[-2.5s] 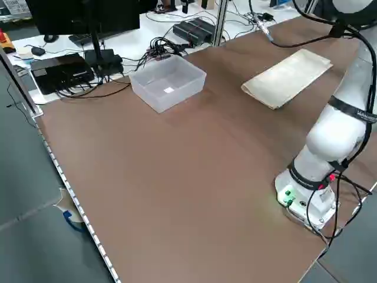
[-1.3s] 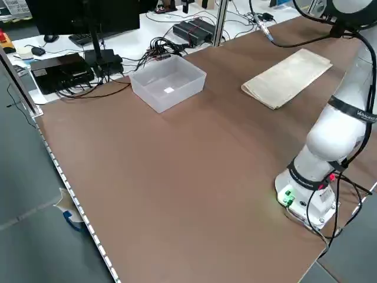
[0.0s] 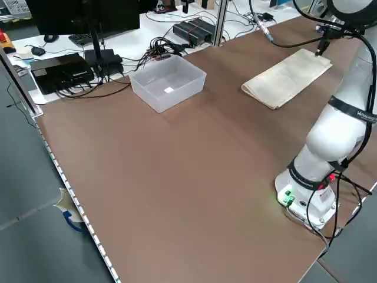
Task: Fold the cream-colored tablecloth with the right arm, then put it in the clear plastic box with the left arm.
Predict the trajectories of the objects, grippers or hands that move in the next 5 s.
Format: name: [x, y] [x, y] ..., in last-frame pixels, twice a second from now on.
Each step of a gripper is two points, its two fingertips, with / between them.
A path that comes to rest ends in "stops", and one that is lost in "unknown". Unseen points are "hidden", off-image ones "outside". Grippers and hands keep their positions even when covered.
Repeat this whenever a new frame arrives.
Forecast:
cream-colored tablecloth: [287, 78] [287, 78] [288, 77] [289, 75] [291, 73] [294, 70] [294, 69] [290, 70] [286, 73] [282, 77] [278, 82]
right gripper: [316, 56]/[322, 54] [315, 58]/[318, 57] [315, 54]/[317, 54] [316, 48]/[318, 48] [317, 40]/[319, 40] [320, 30]/[321, 30] [314, 28]/[316, 28] [304, 32]/[306, 32] [296, 40]/[298, 40] [289, 53]/[290, 53] [281, 65]/[283, 65]

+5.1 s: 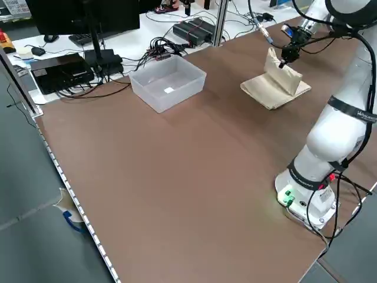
cream-colored tablecloth: [277, 83] [276, 86] [275, 88] [275, 88] [275, 88] [275, 88] [275, 88] [275, 88] [275, 88] [275, 88] [271, 90]
left gripper: [188, 15]/[207, 9] [189, 19]/[208, 13] [193, 26]/[212, 19] [212, 48]/[229, 39] [229, 68]/[244, 58] [237, 80]/[251, 69] [244, 91]/[257, 80] [250, 98]/[261, 87] [252, 95]/[259, 88] [254, 91]/[258, 87] [252, 85]/[254, 83]
right gripper: [280, 68]/[282, 68] [278, 67]/[282, 69] [277, 62]/[284, 66] [282, 42]/[290, 44] [287, 27]/[296, 26] outside outside outside outside outside outside

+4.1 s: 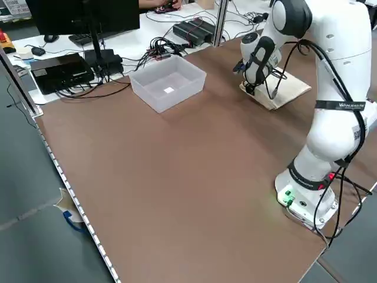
cream-colored tablecloth: [275, 88] [275, 88] [269, 91] [261, 92] [259, 90] [257, 88] [260, 87] [266, 87] [272, 88] [275, 88] [277, 87]
left gripper: [253, 95]/[259, 88] [254, 89]/[258, 86] [251, 83]/[253, 81] [248, 76]/[250, 74] [252, 69]/[254, 67] [256, 61]/[259, 60] [263, 61]/[266, 60] [272, 65]/[274, 64] [280, 69]/[283, 68] [283, 71]/[286, 70] [285, 73]/[287, 72]

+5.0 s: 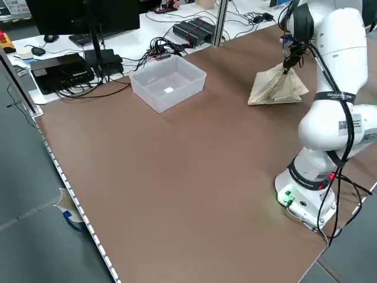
left gripper: [285, 73]/[287, 72] [283, 69]/[285, 68] [281, 68]/[284, 66] [283, 72]/[285, 71] [284, 76]/[286, 75] [284, 77]/[287, 76] [284, 77]/[287, 76] [284, 77]/[286, 76] [283, 77]/[286, 76] [284, 73]/[292, 70] [285, 68]/[299, 64]

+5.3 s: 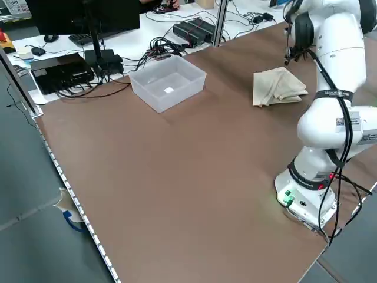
cream-colored tablecloth: [278, 87] [278, 87] [278, 87] [278, 87] [278, 87] [278, 87] [279, 87] [282, 87] [283, 86] [281, 85] [263, 77]
left gripper: [286, 65]/[304, 60] [266, 59]/[287, 53] [250, 58]/[272, 51] [247, 70]/[268, 64] [249, 77]/[269, 69] [250, 84]/[270, 75] [256, 85]/[275, 76] [262, 85]/[278, 75] [265, 81]/[276, 74] [266, 74]/[271, 70] [255, 58]/[259, 55]

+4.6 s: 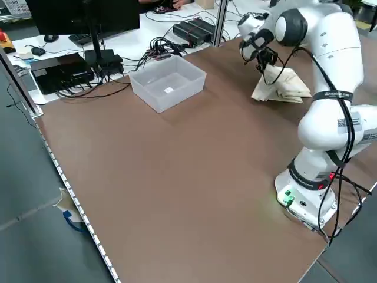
cream-colored tablecloth: [281, 85] [259, 74] [237, 66] [213, 65] [189, 64] [169, 64] [168, 67] [166, 70] [166, 73] [166, 75] [166, 77]
left gripper: [266, 73]/[270, 70] [253, 54]/[257, 52] [238, 40]/[242, 38] [219, 42]/[223, 41] [199, 45]/[203, 43] [183, 48]/[187, 46] [180, 52]/[184, 51] [177, 57]/[180, 56] [176, 60]/[183, 57] [177, 58]/[188, 55] [184, 40]/[199, 38]

